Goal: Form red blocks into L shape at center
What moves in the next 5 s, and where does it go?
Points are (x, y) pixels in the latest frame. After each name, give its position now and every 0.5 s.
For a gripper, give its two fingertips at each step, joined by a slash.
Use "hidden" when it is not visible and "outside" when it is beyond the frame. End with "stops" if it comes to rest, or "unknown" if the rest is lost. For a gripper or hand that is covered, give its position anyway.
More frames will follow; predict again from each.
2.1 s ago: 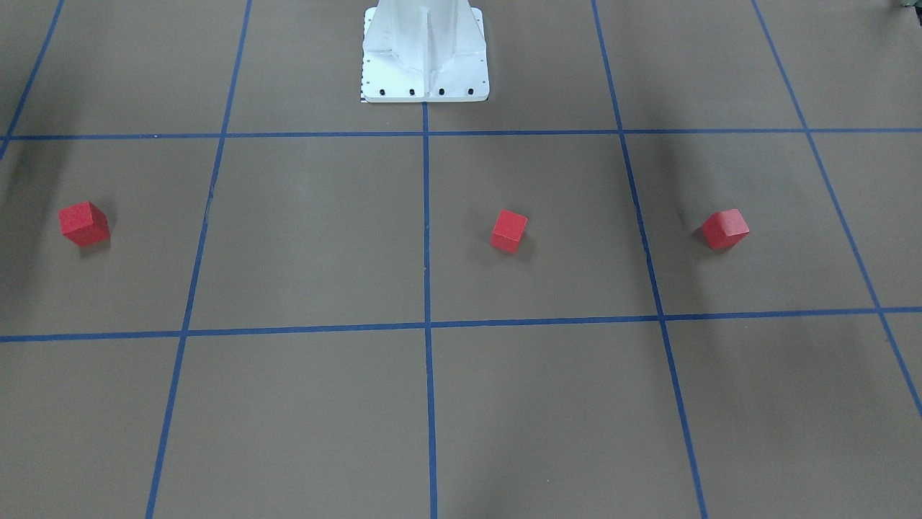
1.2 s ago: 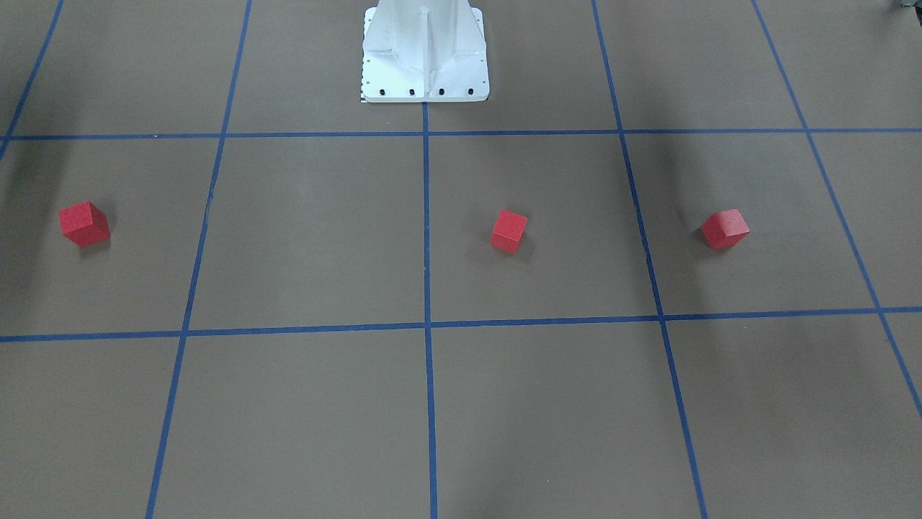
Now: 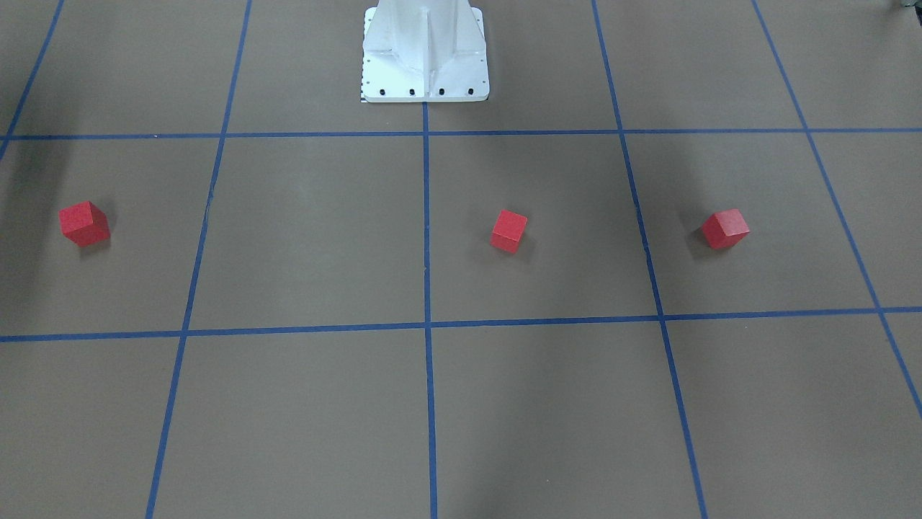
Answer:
red cube: (509, 231) (509, 231) (509, 231) (509, 231) (509, 231) (509, 231) (509, 231) (509, 231) (481, 239) (450, 248) (439, 267)
robot's left gripper: outside/(920, 200) (793, 204)/(729, 190) (624, 199)/(568, 190) (557, 215)/(505, 204) (540, 232)/(491, 219) (537, 234)/(490, 220) (532, 230)/(486, 217) (527, 233)/(488, 222) (510, 226)/(483, 220) (465, 235)/(435, 232) (452, 273)/(421, 273)

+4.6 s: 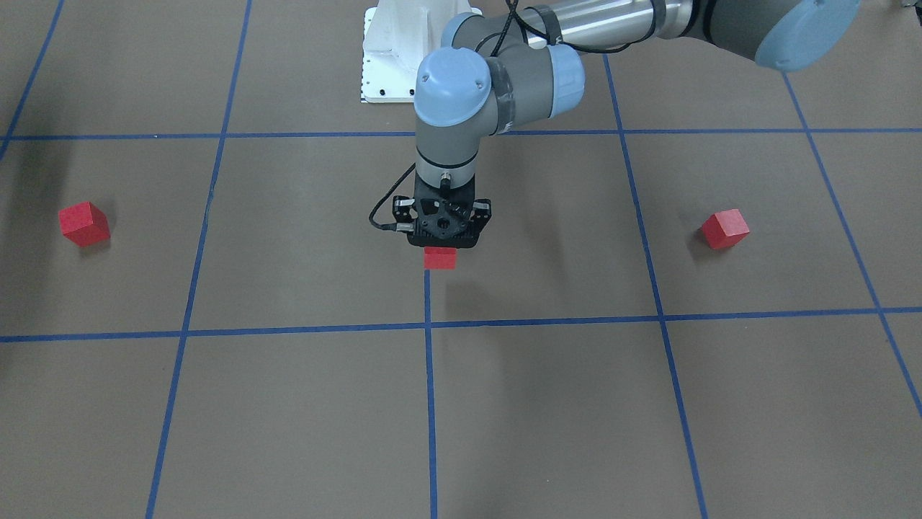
red cube: (441, 251) (439, 273) (437, 296) (436, 300) (435, 301) (433, 301) (431, 300) stops
robot's left gripper: (454, 247)/(424, 246) (454, 282)/(423, 283) (452, 294)/(421, 295) (450, 298)/(420, 298) (449, 298)/(419, 299) (447, 297)/(418, 297) (445, 294)/(416, 294) (444, 292)/(415, 293) (444, 292)/(415, 292) (443, 292)/(411, 292) (446, 291)/(407, 291)

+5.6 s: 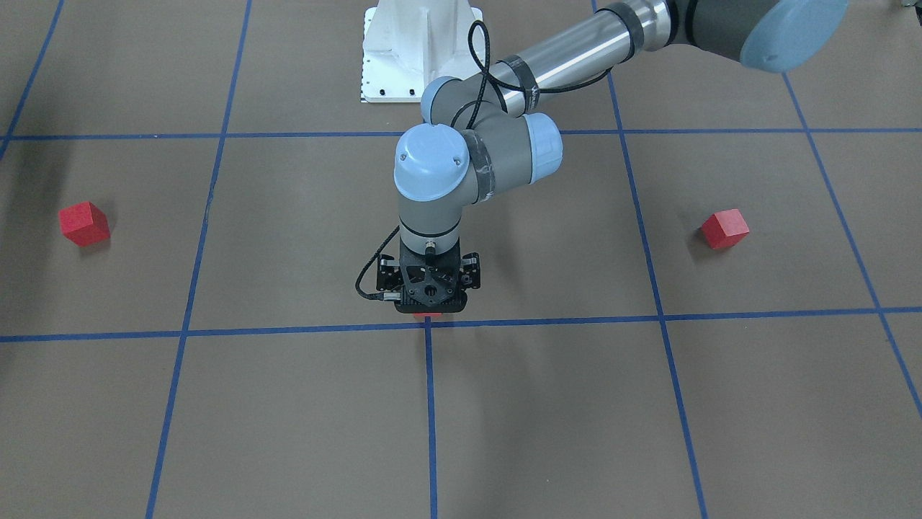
red cube: (84, 223) (84, 223) (84, 223) (84, 223) (88, 223) (91, 222) (97, 225) (128, 233) (239, 218) (338, 208) (402, 210)
robot's left gripper: (457, 299)/(402, 300) (483, 291)/(424, 295) (520, 281)/(461, 285) (529, 279)/(471, 284) (532, 279)/(475, 284) (534, 278)/(478, 283) (545, 282)/(491, 285) (557, 281)/(502, 283) (599, 284)/(545, 289) (615, 294)/(560, 301) (621, 297)/(567, 305)
robot's right gripper: outside outside (50, 206)/outside (97, 203)/(45, 218) (113, 210)/(62, 226) (122, 214)/(74, 230) (119, 220)/(90, 230) (143, 233)/(113, 245) (230, 232)/(195, 242) (386, 187)/(353, 192) (461, 197)/(431, 201)

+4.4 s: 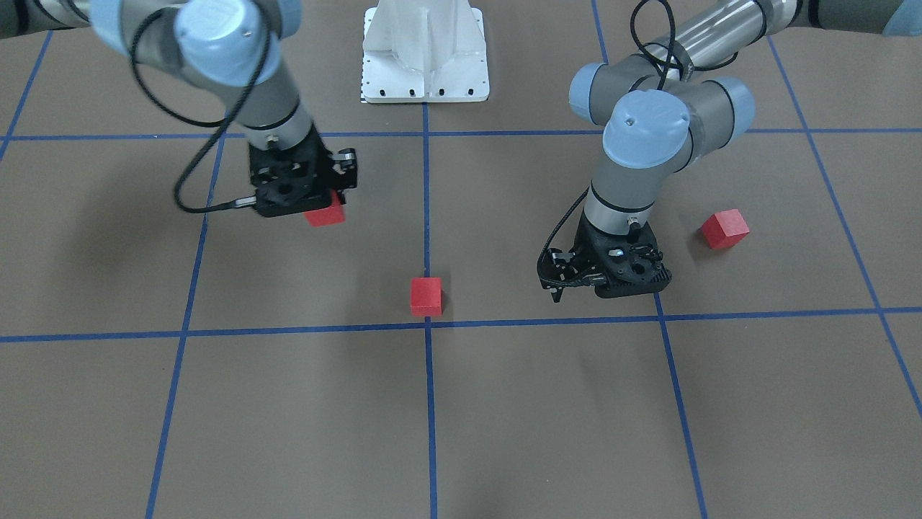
red cube: (323, 208) (386, 210) (443, 213) (436, 224) (429, 235) (426, 243) (424, 250) (422, 257) (423, 262) (424, 267) (424, 270)
robot's left gripper: (611, 292)/(557, 298) (619, 296)/(565, 303) (624, 306)/(571, 314) (628, 310)/(575, 319) (648, 315)/(594, 323) (759, 314)/(699, 312) (779, 310)/(719, 306) stops
robot's right gripper: (350, 198)/(317, 204) (455, 189)/(425, 194) (459, 211)/(429, 215) (453, 221)/(424, 223) (449, 239)/(420, 239) (449, 245)/(420, 245) (442, 256)/(412, 256) (438, 261)/(408, 262) (439, 266)/(409, 268) stops

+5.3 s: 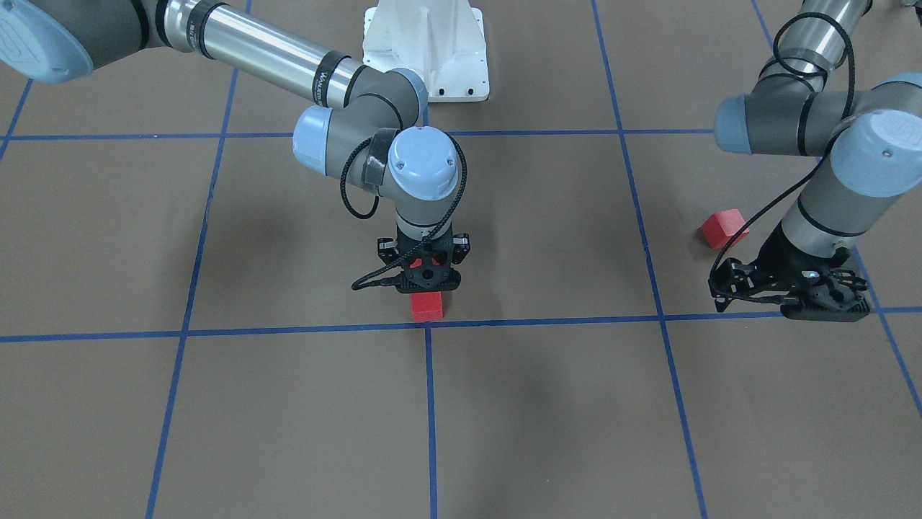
robot's left gripper: (780, 311)/(719, 308) (780, 311)/(720, 308) (780, 311)/(720, 308) (781, 312)/(721, 308) (787, 310)/(726, 307) (802, 283)/(744, 281) (820, 237)/(769, 242) (774, 233)/(730, 242) (756, 230)/(712, 239) (749, 226)/(706, 235) (746, 227)/(706, 235)
robot's right gripper: (442, 270)/(413, 273) (442, 271)/(412, 273) (442, 271)/(412, 274) (443, 273)/(406, 277) (446, 279)/(398, 284) (431, 284)/(370, 290) (352, 303)/(290, 304) (323, 308)/(262, 308) stops

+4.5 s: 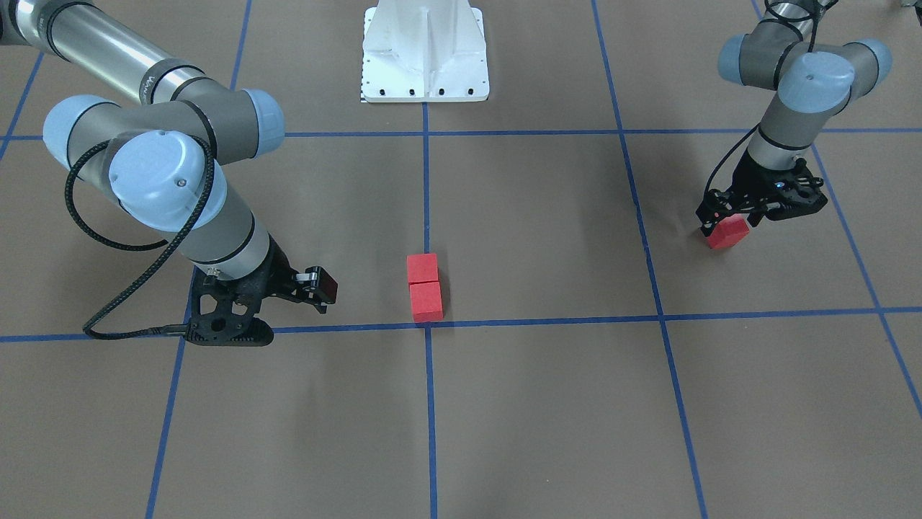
red cube: (725, 229) (722, 230) (719, 232) (704, 243) (692, 261) (696, 291) (710, 319) (726, 326) (777, 339) (833, 352) (869, 364)
robot's left gripper: (749, 226)/(706, 235) (746, 228)/(706, 235) (735, 231)/(709, 235) (722, 243)/(696, 249) (702, 259)/(677, 267) (712, 283)/(689, 294) (719, 314)/(698, 332) (739, 319)/(719, 340) (797, 328)/(779, 350) (868, 344)/(847, 365) (903, 358)/(885, 381)

